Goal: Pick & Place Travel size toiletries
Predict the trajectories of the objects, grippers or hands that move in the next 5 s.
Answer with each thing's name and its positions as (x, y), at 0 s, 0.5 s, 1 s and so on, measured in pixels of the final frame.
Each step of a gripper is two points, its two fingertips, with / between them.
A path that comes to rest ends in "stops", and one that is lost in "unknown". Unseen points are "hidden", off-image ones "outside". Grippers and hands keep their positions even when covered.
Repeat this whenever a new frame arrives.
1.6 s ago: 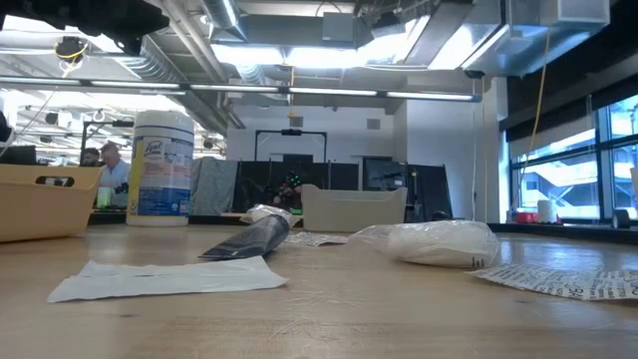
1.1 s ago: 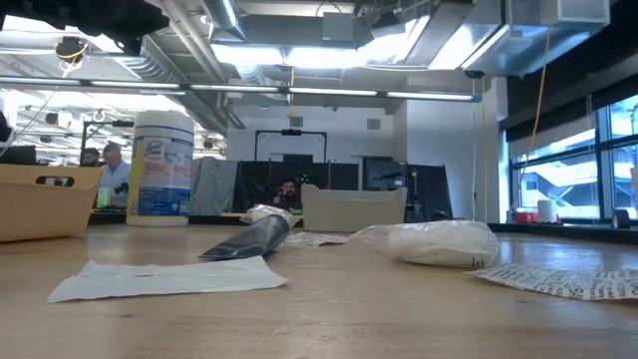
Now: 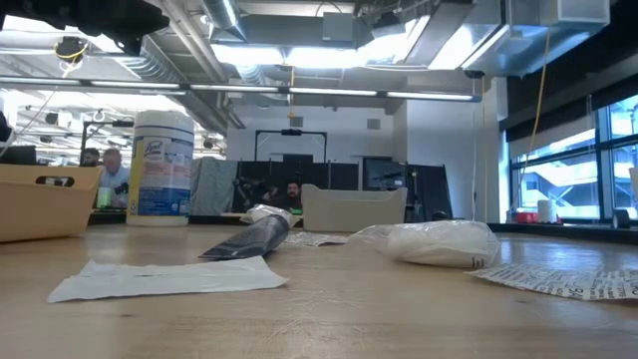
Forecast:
robot's right gripper: outside outside outside outside (540, 81)/(540, 81) (495, 90)/(495, 90) (451, 51)/(451, 51) (429, 51)/(428, 58) (409, 39)/(405, 55) (395, 30)/(390, 56) (395, 29)/(389, 57)

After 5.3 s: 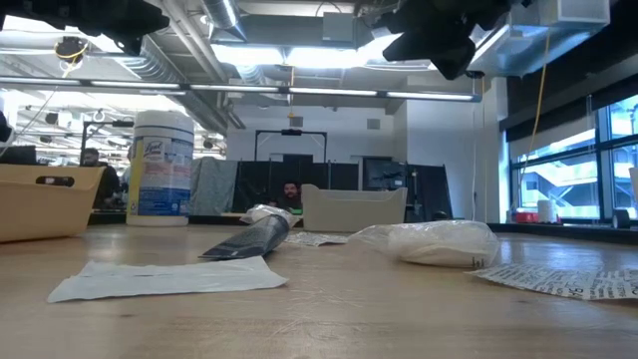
white packet in clear plastic wrap: (431, 244) (431, 244) (431, 244) (431, 244) (431, 244) (435, 242) (451, 229) (432, 191) (404, 149) (373, 135) (370, 162)
robot's right gripper: (392, 31)/(387, 56) (386, 55)/(380, 79) (407, 82)/(393, 105) (374, 146)/(362, 149) (368, 253)/(356, 224) (369, 249)/(362, 231) (385, 248)/(385, 247) (377, 129)/(377, 129) (356, 115)/(356, 115) (338, 126)/(338, 126) (341, 150)/(341, 150)

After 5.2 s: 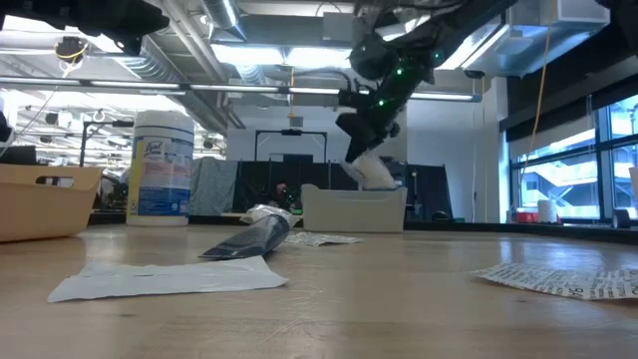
white packet in clear plastic wrap: (371, 175) (370, 189) (370, 203) (367, 210) stops
robot's left gripper: (167, 22)/(161, 15) (167, 22)/(161, 15) (167, 22)/(161, 15) (167, 22)/(161, 15) (167, 22)/(161, 15) (167, 21)/(161, 15) (167, 21)/(161, 15) (158, 13)/(151, 6) (156, 28)/(149, 22) (161, 32)/(155, 26) (171, 36)/(166, 30)
robot's right gripper: (345, 161)/(345, 161) (355, 182)/(355, 182) (355, 184)/(356, 184) (345, 163)/(355, 162) (349, 101)/(354, 106) (373, 78)/(372, 81) (417, 21)/(413, 27) (443, 22)/(442, 23) (457, 103)/(456, 104) (626, 106)/(623, 106) (629, 190)/(623, 189)

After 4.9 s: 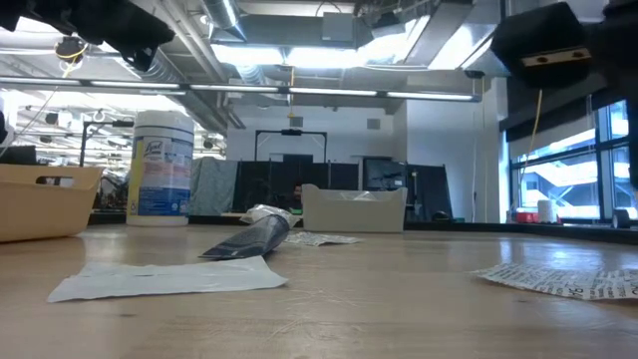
bandages in printed paper wrapper: (566, 282) (566, 282) (566, 282) (566, 282) (554, 278) (533, 272) (517, 265) (519, 257) (521, 241) (503, 177) (450, 145)
robot's left gripper: (171, 36)/(166, 30) (171, 36)/(166, 31) (171, 36)/(166, 31) (171, 35)/(165, 30) (170, 35)/(165, 29) (170, 35)/(165, 30) (170, 35)/(165, 30) (170, 35)/(165, 30) (177, 37)/(171, 32) (223, 45)/(216, 41) (274, 67)/(256, 71)
robot's right gripper: (632, 187)/(628, 186) outside outside/(636, 257) outside/(594, 263) (593, 283)/(554, 264) (552, 275)/(550, 274) (551, 261)/(551, 261) (550, 247)/(550, 247) (554, 239)/(554, 239) (524, 151)/(524, 151) (453, 150)/(453, 150)

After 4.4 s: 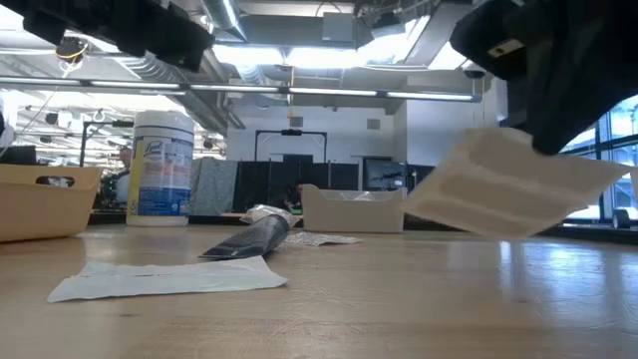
bandages in printed paper wrapper: (513, 183) (461, 152) (408, 120) (355, 88) (343, 82) (340, 87) (256, 59) (172, 31) (88, 3) (42, 73) (2, 125)
robot's left gripper: (213, 41)/(205, 37) (263, 64)/(246, 64) (310, 77)/(297, 92) (324, 68)/(313, 85) (321, 73)/(316, 82) (317, 80)/(317, 80) (258, 34)/(258, 34) outside outside (43, 53)/(43, 53) outside
robot's right gripper: (533, 151)/(533, 151) (467, 157)/(467, 157) (413, 87)/(413, 87) (368, 55)/(368, 55) (354, 51)/(354, 51) (362, 41)/(360, 44) (416, 10)/(411, 21) (413, 31)/(412, 33) (406, 52)/(406, 52) (412, 57)/(412, 57) (411, 59)/(411, 59)

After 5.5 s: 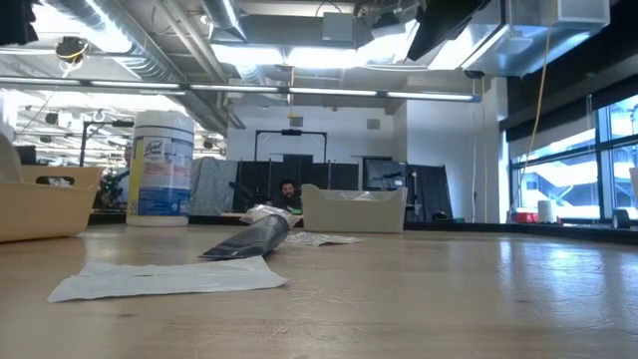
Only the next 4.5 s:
bandages in printed paper wrapper: (1, 170) (2, 175) (52, 182) stops
robot's left gripper: outside outside outside (63, 31)/(44, 31) (171, 19)/(164, 17) outside outside outside outside outside
robot's right gripper: (412, 58)/(412, 59) (412, 58)/(412, 58) (412, 58)/(412, 58) (432, 46)/(431, 47) (464, 18)/(463, 19) (478, 2)/(477, 3) (468, 9)/(468, 10) stops

